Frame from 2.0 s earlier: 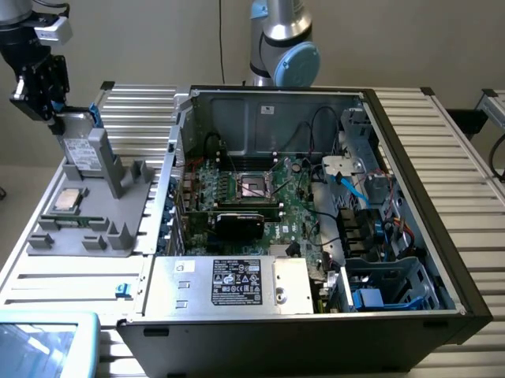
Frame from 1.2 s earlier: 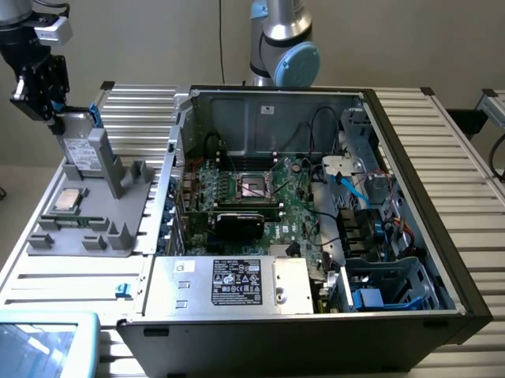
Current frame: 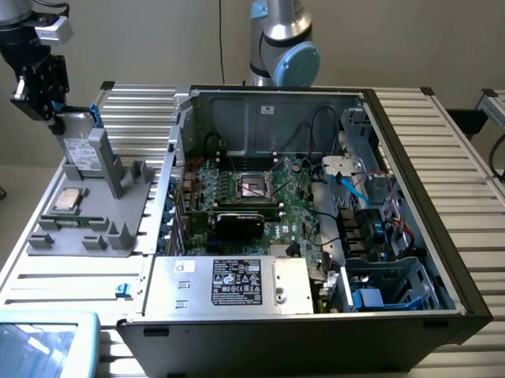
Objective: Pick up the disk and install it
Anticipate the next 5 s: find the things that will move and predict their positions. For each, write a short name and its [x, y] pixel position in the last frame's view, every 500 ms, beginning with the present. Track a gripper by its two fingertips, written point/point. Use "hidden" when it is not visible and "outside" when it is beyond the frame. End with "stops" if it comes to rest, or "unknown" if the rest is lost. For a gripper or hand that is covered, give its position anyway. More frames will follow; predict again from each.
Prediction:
robot gripper: [58, 133]/[62, 128] [58, 133]/[62, 128] [58, 133]/[62, 128] [58, 133]/[62, 128] [58, 132]/[62, 126] [58, 130]/[62, 124] [58, 130]/[62, 124] [58, 130]/[63, 123] [56, 132]/[65, 121] [55, 133]/[66, 118] [54, 133]/[67, 118]

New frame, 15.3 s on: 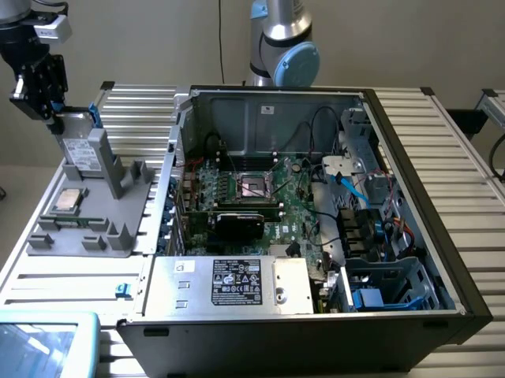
hard disk in blue caddy: [84, 143] [84, 143] [84, 143] [84, 143] [84, 143] [83, 141] [82, 139] [80, 135] [78, 130] [74, 120] [71, 111]
robot gripper: [58, 133]/[62, 127] [58, 133]/[62, 127] [58, 133]/[62, 127] [58, 133]/[62, 127] [58, 132]/[62, 126] [57, 131]/[61, 125] [56, 129]/[60, 123] [54, 124]/[58, 118] [52, 118]/[56, 112] [47, 108]/[51, 102] [43, 98]/[47, 92]

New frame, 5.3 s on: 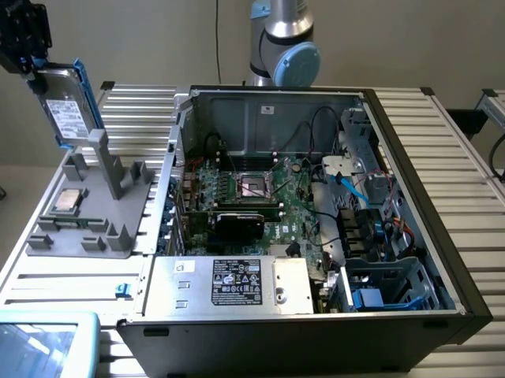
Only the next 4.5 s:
hard disk in blue caddy: [69, 106] [66, 99] [63, 92] [60, 85] [57, 79] [59, 73] [64, 67] [75, 64] [84, 61] [91, 60]
robot gripper: [40, 92]/[44, 86] [36, 85]/[40, 79] [33, 77]/[37, 71] [29, 70]/[33, 64] [25, 62]/[29, 57] [28, 55]/[32, 50] [33, 49]/[37, 43] [45, 45]/[48, 39] [54, 43]/[58, 37] [62, 41]/[65, 35]

